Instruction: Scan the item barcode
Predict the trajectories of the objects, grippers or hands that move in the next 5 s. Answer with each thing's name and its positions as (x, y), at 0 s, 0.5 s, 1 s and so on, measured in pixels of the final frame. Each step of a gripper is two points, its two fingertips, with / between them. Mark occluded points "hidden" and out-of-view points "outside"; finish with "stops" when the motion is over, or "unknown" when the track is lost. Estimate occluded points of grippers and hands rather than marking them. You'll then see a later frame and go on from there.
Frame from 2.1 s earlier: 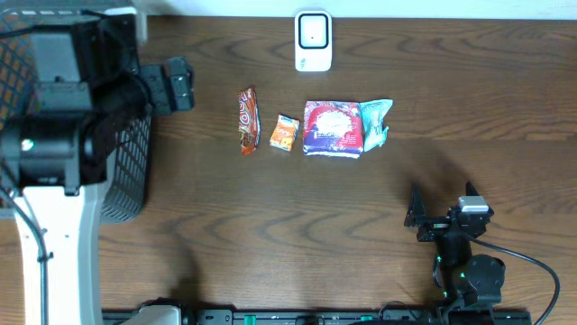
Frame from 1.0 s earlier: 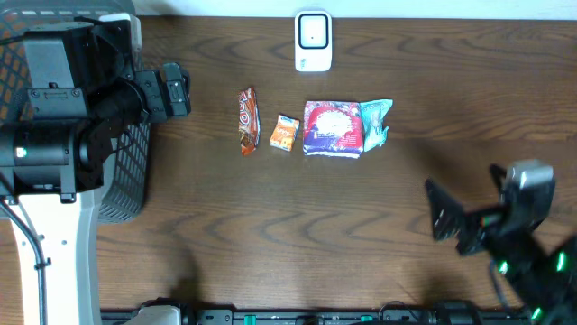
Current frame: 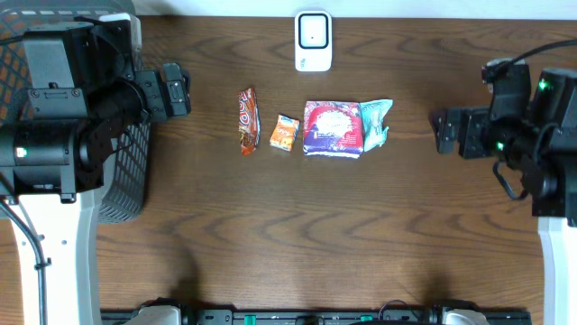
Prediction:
teal packet: (375, 124) (375, 124) (375, 124) (377, 123) (381, 116) (371, 110) (337, 59) (324, 26) (391, 20) (490, 50) hidden
right gripper: (438, 135)/(431, 120) (404, 95)/(399, 91) (371, 112)/(377, 116) (372, 124)/(376, 125) (379, 115)/(382, 117) (369, 106)/(373, 108) (331, 60)/(336, 63) (312, 40)/(316, 42) (382, 27)/(387, 30) (483, 50)/(487, 53) (496, 67)/(509, 79)

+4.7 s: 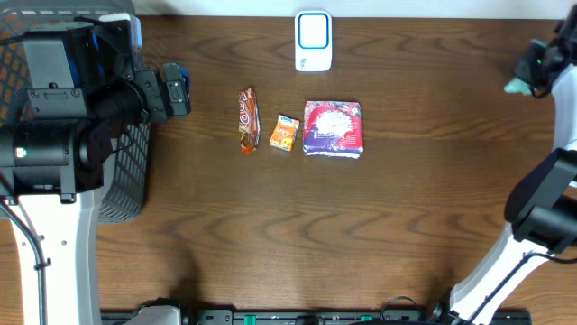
teal packet: (527, 69) hidden hidden (573, 125) stops
purple and red square package: (333, 129) (333, 129) (333, 129) (333, 129) (335, 129) (362, 118) (393, 105) (365, 118) (325, 136) (325, 136) (330, 137)
right gripper: (517, 70)/(521, 73) (483, 66)/(501, 82) (435, 74)/(460, 96) (353, 121)/(363, 125) (350, 131)/(357, 133) (367, 122)/(372, 124) (382, 104)/(387, 107) (349, 107)/(358, 108) (313, 102)/(333, 97) (339, 91)/(349, 99) (339, 118)/(349, 121)

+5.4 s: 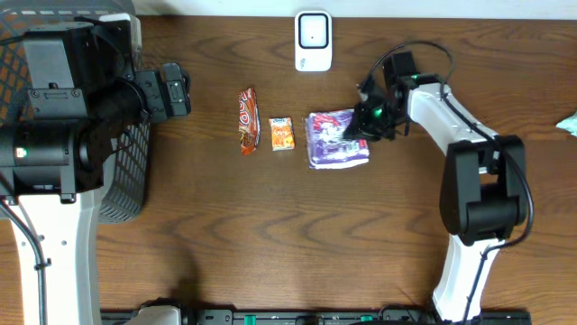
purple and red square package: (336, 139) (387, 118) (374, 124) (349, 128) (340, 136) (330, 145) (324, 150) (324, 150) (325, 138) (325, 75) (323, 37)
right gripper: (343, 135)/(349, 135) (376, 109)/(380, 113) (354, 123)/(359, 124) (334, 130)/(340, 127) (330, 131)/(339, 129) (327, 133)/(338, 130) (329, 137)/(340, 135) (332, 147)/(339, 147) (332, 140)/(338, 140) (334, 80)/(339, 82) (331, 47)/(335, 51)

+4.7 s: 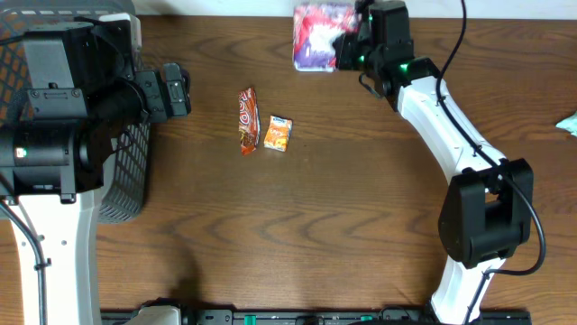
purple and red square package: (325, 38) (322, 37) (446, 31) (509, 75) (538, 97) stops
right gripper: (334, 45)/(339, 49) (328, 49)/(333, 52) (453, 42)/(458, 45) (518, 74)/(523, 78) (557, 70)/(565, 81) (458, 71)/(470, 82) (339, 103)/(354, 105) (267, 140)/(285, 134) (264, 139)/(285, 133) (270, 143)/(289, 134) (284, 147)/(296, 135)

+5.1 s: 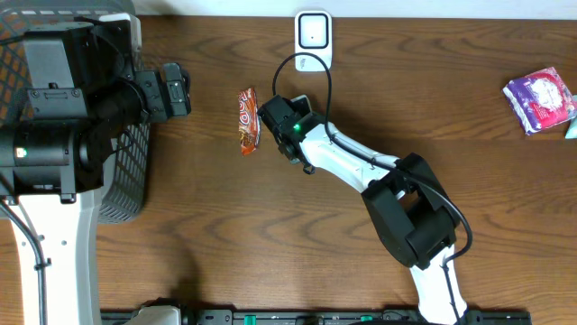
small orange packet: hidden hidden (294, 129) (293, 131) (298, 128) (308, 138) (314, 168) (340, 101) hidden (325, 14) (397, 50)
right gripper: (287, 144)/(298, 134) (290, 131)/(298, 131) (290, 124)/(296, 132) (286, 127)/(294, 136) (296, 124)/(302, 134) (315, 143)/(318, 147) (321, 172)/(323, 175) (340, 96)/(343, 104) (317, 14)/(325, 15) (319, 16)/(329, 17) (392, 41)/(403, 47)

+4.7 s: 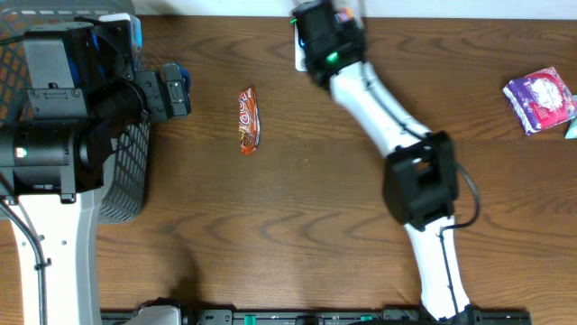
small orange packet: (343, 15) (432, 74) (521, 132) (556, 157) stops
red-brown candy bar: (249, 121) (249, 121) (249, 121) (249, 121) (249, 121) (249, 121) (251, 120) (282, 124) (302, 128) (307, 109) (320, 52)
right gripper: (338, 17)/(348, 18) (427, 57)/(440, 67) (517, 96)/(531, 116) (498, 88)/(512, 106) (407, 48)/(420, 57) (264, 81)/(276, 88) (241, 118)/(255, 117) (273, 132)/(285, 125) (292, 134)/(303, 128) (298, 115)/(308, 110) (311, 56)/(320, 55)

